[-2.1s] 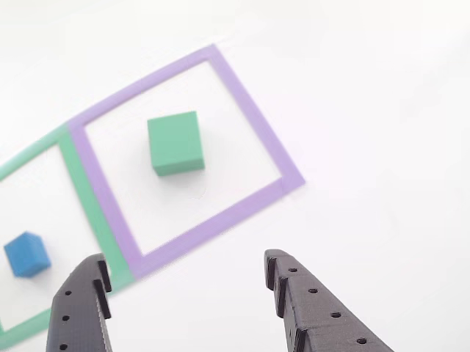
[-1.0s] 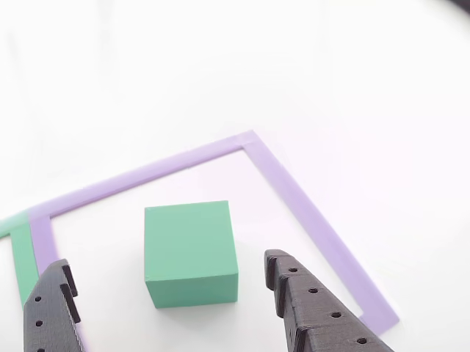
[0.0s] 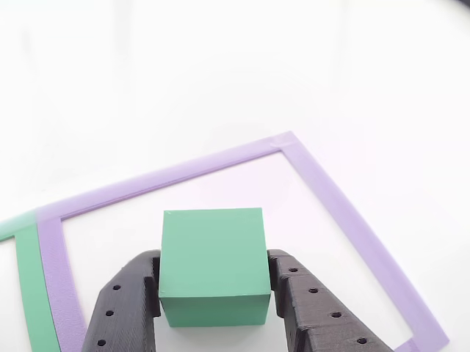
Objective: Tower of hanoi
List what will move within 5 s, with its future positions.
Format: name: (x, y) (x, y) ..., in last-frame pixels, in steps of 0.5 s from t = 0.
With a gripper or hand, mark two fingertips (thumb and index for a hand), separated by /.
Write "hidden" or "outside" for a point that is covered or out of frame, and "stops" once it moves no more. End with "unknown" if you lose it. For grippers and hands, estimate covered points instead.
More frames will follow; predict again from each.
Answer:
small blue cube: hidden hidden hidden hidden (281, 182) (349, 214) (418, 347) hidden hidden hidden hidden
orange block: hidden hidden hidden hidden (141, 138) (198, 136) (196, 235) (219, 297) (222, 313) hidden hidden
large purple block: hidden hidden hidden hidden (145, 145) (198, 147) (193, 251) (214, 317) (220, 335) hidden hidden
black robot gripper: (156, 254)/(272, 253) (156, 254)/(272, 253) (156, 254)/(272, 253) (156, 254)/(272, 253) (157, 253)/(272, 253) (157, 253)/(272, 253) (157, 253)/(272, 253) (157, 253)/(272, 253) (157, 253)/(272, 253) (142, 254)/(272, 253) (117, 256)/(271, 253)

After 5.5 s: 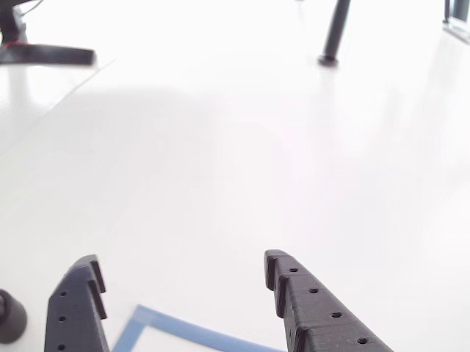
small blue cube: hidden hidden (230, 193) (210, 217) (184, 246) (159, 276) (177, 275) (195, 274) (201, 265) (229, 282) (229, 282)
orange block: hidden hidden (88, 173) hidden hidden hidden hidden hidden hidden hidden (0, 258)
large purple block: hidden hidden (94, 177) hidden hidden hidden hidden hidden hidden hidden (3, 274)
black robot gripper: (93, 257)/(270, 253) (151, 256)/(270, 253) (209, 255)/(270, 253) (176, 257)/(270, 253) (120, 259)/(270, 253) (63, 262)/(270, 253) (75, 260)/(270, 253) (87, 258)/(270, 253) (148, 253)/(270, 253) (187, 254)/(272, 253) (187, 254)/(272, 253)

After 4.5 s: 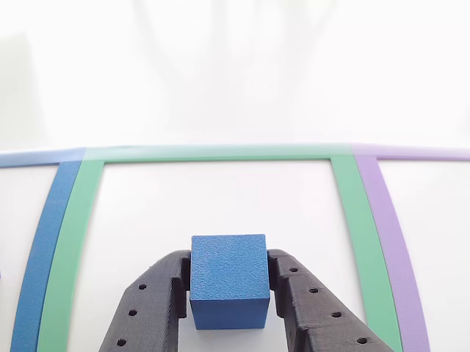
green cube: hidden hidden (68, 198) (125, 143) (174, 129) (172, 178) (208, 260) (230, 308) (230, 312) (230, 327) (225, 330)
small blue cube: (229, 282) (229, 282) (229, 282) (229, 282) (229, 282) (229, 282) (229, 282) (229, 282) (229, 282) (228, 293) (223, 300)
orange block: hidden (0, 258) (47, 226) (129, 151) (174, 138) (173, 190) (206, 280) (227, 334) (228, 337) (225, 346) (221, 345)
large purple block: hidden (3, 274) (53, 234) (132, 156) (174, 145) (173, 200) (206, 293) (226, 349) (227, 350) (222, 351) (218, 350)
black robot gripper: (187, 254)/(272, 253) (187, 254)/(272, 253) (187, 254)/(272, 253) (187, 254)/(272, 253) (187, 254)/(272, 253) (187, 254)/(272, 253) (187, 254)/(272, 253) (187, 254)/(272, 253) (187, 254)/(272, 253) (165, 253)/(271, 253) (163, 253)/(270, 253)

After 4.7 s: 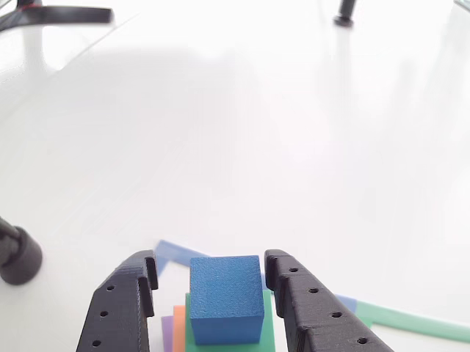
green cube: (229, 335) (223, 326) (212, 301) (184, 211) (166, 168) (160, 194) (145, 239) (116, 310) (115, 334) (129, 340) (131, 342)
small blue cube: (227, 300) (220, 300) (208, 282) (179, 194) (158, 151) (139, 179) (111, 234) (83, 315) (86, 344) (102, 351) (104, 351)
orange block: (222, 350) (220, 342) (212, 317) (185, 221) (168, 175) (171, 202) (168, 240) (142, 302) (141, 323) (154, 328) (156, 330)
large purple block: (218, 351) (219, 350) (213, 328) (186, 229) (169, 181) (179, 207) (187, 239) (165, 295) (169, 318) (187, 326) (189, 328)
black robot gripper: (150, 253)/(270, 253) (173, 253)/(270, 253) (195, 254)/(270, 253) (217, 255)/(270, 253) (230, 256)/(270, 253) stops

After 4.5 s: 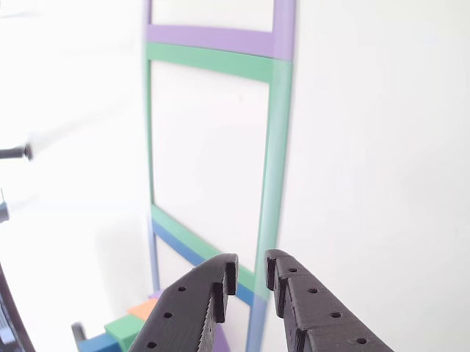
green cube: (129, 340) (131, 342) (133, 344) (135, 345) (135, 345) (135, 345) (135, 345) (134, 349) (18, 125) hidden hidden
orange block: (154, 328) (156, 330) (158, 333) (160, 335) (160, 335) (160, 335) hidden hidden (66, 120) hidden hidden
large purple block: (187, 326) (189, 328) (190, 330) (192, 332) (192, 332) (192, 332) (192, 332) (191, 332) (109, 114) hidden (162, 0)
human hand: outside outside outside outside outside (167, 315)/(117, 297) (189, 327)/(147, 323) (189, 325)/(147, 326) (115, 90)/(59, 92) outside outside

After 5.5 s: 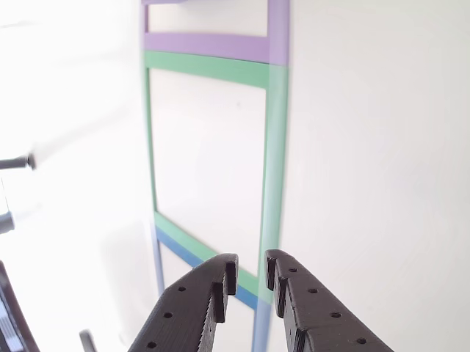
green cube: hidden hidden hidden hidden hidden hidden (452, 40) (421, 194) (351, 244) (273, 247) (195, 249)
small blue cube: hidden hidden hidden hidden hidden hidden (433, 17) (416, 175) (349, 223) (267, 222) (185, 220)
orange block: hidden hidden hidden hidden hidden hidden (457, 65) (416, 207) (345, 254) (269, 260) (194, 265)
large purple block: (162, 0) (162, 0) (162, 0) hidden hidden hidden (460, 85) (413, 219) (342, 265) (268, 272) (195, 279)
black robot gripper: (234, 257)/(270, 253) (234, 257)/(270, 253) (234, 257)/(270, 253) (234, 257)/(270, 253) (234, 257)/(270, 253) (234, 257)/(270, 253) (234, 257)/(270, 253) (234, 257)/(270, 253) (206, 257)/(270, 253) (161, 256)/(270, 253) (115, 256)/(270, 253)

